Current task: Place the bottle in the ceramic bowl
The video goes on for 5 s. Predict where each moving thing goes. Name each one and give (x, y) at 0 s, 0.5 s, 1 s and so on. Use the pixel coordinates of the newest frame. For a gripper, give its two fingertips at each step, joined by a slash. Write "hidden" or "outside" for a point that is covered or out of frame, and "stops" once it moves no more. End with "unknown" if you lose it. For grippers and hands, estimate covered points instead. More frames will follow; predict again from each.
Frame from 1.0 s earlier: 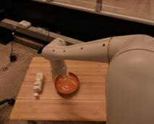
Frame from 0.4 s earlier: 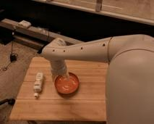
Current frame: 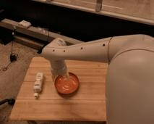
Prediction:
white bottle: (38, 84) (38, 84) (38, 84) (38, 84) (38, 84) (38, 84) (38, 84) (38, 85) (38, 85) (38, 84) (41, 79)
robot's right gripper: (54, 82)/(69, 80) (54, 82)/(69, 80) (54, 82)/(69, 80) (50, 83)/(65, 80) (34, 83)/(50, 79) (29, 87)/(43, 81) (29, 87)/(43, 82) (31, 86)/(44, 81) (31, 86)/(43, 82) (37, 85)/(40, 84) (40, 81)/(41, 80)

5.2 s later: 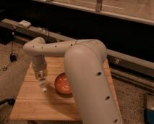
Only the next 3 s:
white bottle: (42, 78) (52, 75) (59, 77) (62, 76) (63, 75) (63, 76) (62, 78)
robot's right gripper: (42, 78)/(43, 78) (52, 75)/(53, 75) (59, 77)/(60, 77) (62, 75)/(63, 75) (61, 74)/(66, 73) (56, 75)/(70, 73) (54, 76)/(69, 73)

